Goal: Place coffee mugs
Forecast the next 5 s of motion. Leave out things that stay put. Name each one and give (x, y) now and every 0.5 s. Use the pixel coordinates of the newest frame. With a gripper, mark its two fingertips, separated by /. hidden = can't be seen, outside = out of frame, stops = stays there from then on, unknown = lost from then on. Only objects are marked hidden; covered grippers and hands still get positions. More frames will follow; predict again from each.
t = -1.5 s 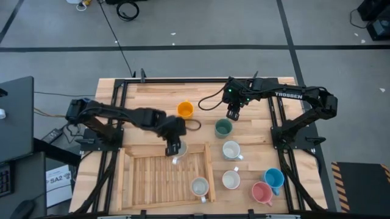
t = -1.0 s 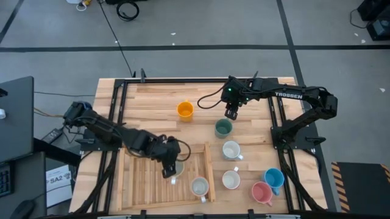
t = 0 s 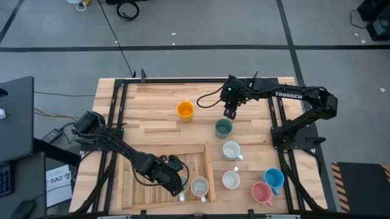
robot's left gripper: (178, 177)/(179, 178) (178, 178)/(179, 179) (177, 179)/(178, 180) (174, 179)/(175, 181) (176, 178)/(177, 179) (176, 178)/(177, 179) (176, 178)/(177, 180) (177, 178)/(179, 182) (177, 177)/(180, 184) (177, 176)/(179, 183) (179, 166)/(182, 173)
robot's right gripper: (224, 107)/(226, 103) (224, 107)/(225, 103) (224, 107)/(225, 103) (224, 107)/(225, 103) (224, 107)/(225, 103) (223, 106)/(225, 102) (223, 106)/(225, 102) (223, 106)/(225, 102) (223, 106)/(225, 102) (224, 107)/(225, 102) (231, 113)/(232, 108)

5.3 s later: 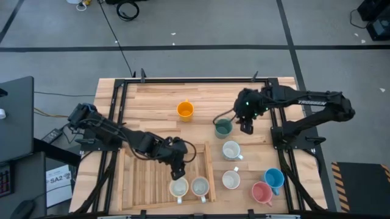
blue and white patterned mug: (232, 151) (232, 151) (232, 151) (232, 151) (231, 151) (231, 152) (228, 150) (218, 133) (207, 115) (195, 124) (192, 130)
robot's left gripper: (182, 158)/(185, 165) (184, 153)/(187, 160) (184, 154)/(187, 160) (184, 154)/(187, 160) (185, 154)/(188, 161) (184, 153)/(187, 160) (170, 142)/(172, 150) (159, 135)/(161, 142) stops
robot's right gripper: (236, 124)/(237, 120) (241, 139)/(241, 134) (234, 144)/(234, 140) (233, 146)/(233, 142) (231, 149)/(231, 145) (231, 147)/(231, 146) (230, 147)/(230, 146) (228, 135)/(228, 134) (214, 103)/(214, 102) (194, 117)/(194, 117) (192, 123)/(192, 123)

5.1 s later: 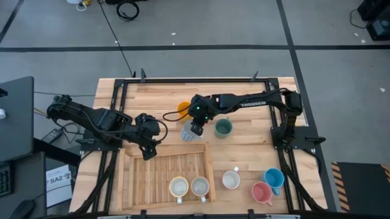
robot's left gripper: (159, 135)/(161, 142) (159, 135)/(161, 142) (159, 135)/(161, 142) (159, 135)/(161, 142) (159, 135)/(161, 142) (164, 130)/(166, 138) (170, 114)/(174, 119) (179, 117)/(184, 122) (181, 123)/(186, 128) (183, 126)/(188, 130) (184, 127)/(188, 130)
robot's right gripper: (192, 124)/(192, 124) (192, 125)/(192, 124) (192, 125)/(192, 124) (191, 127)/(192, 125) (191, 127)/(192, 124) (202, 115)/(202, 111) (219, 112)/(220, 107) stops

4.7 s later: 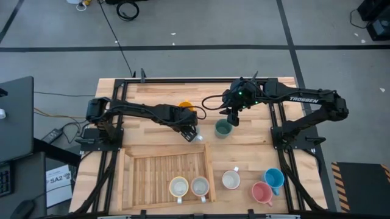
blue and white patterned mug: (191, 133) (191, 133) (190, 133) (188, 134) (181, 143) (166, 168) (157, 188) (157, 192) (160, 190) stops
robot's left gripper: (184, 126)/(188, 130) (184, 127)/(187, 130) (186, 128)/(186, 129) (185, 128)/(186, 128) (178, 135)/(178, 136) (165, 161)/(165, 162) (154, 179)/(154, 180) (157, 181)/(158, 183) stops

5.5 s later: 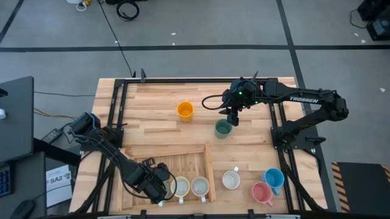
green mug: (224, 128) (224, 128) (224, 128) (224, 128) (224, 128) (224, 128) (224, 128) (223, 128) (220, 124) (205, 111) (195, 127)
robot's right gripper: (219, 113)/(220, 109) (219, 113)/(220, 109) (226, 114)/(227, 110) (224, 117)/(224, 112) (222, 122)/(222, 118) (222, 124)/(222, 120) (223, 122)/(223, 119) (222, 121)/(222, 120) (220, 117)/(220, 117) (207, 103)/(207, 103) (197, 117)/(197, 117)

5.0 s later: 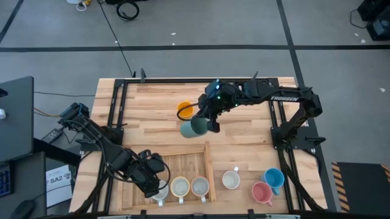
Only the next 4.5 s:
green mug: (195, 127) (191, 148) (190, 156) (193, 158) stops
robot's right gripper: (197, 117)/(197, 117) (192, 140)/(192, 140) (190, 148)/(190, 148) (193, 150)/(193, 150) (196, 152)/(196, 151) (195, 152)/(195, 151) (196, 153)/(195, 150) (196, 154)/(195, 149) (195, 153)/(194, 148) (195, 148)/(194, 142)

